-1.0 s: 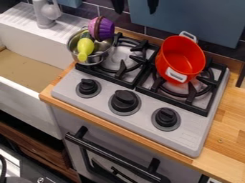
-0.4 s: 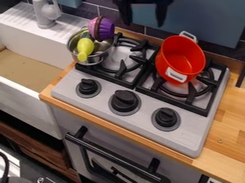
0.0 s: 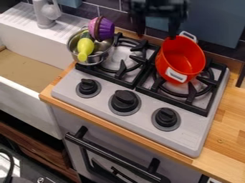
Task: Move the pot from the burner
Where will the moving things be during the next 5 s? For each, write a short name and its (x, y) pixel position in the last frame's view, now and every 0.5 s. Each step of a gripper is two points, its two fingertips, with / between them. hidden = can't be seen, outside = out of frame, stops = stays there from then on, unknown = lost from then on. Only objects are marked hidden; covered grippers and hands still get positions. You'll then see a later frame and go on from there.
red pot with grey handles: (180, 59) (180, 59) (180, 59) (179, 61) (178, 62) (171, 67) (164, 71) (157, 75) (152, 76) (149, 75) (144, 80)
black robot gripper: (140, 36)/(172, 39) (148, 46)/(180, 52) (153, 54)/(181, 61) (153, 60)/(170, 64) (152, 65)/(159, 66) (145, 69)/(151, 70) (138, 72)/(144, 74) (131, 75)/(137, 77) (127, 73)/(133, 76) (126, 70)/(132, 74) (123, 73)/(128, 76)

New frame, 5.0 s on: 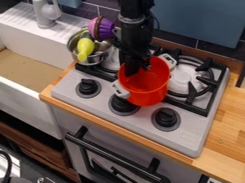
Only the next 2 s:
black robot gripper: (123, 73)/(128, 76) (124, 73)/(134, 80) (123, 67)/(147, 80) (130, 53)/(154, 64) (128, 42)/(153, 51)

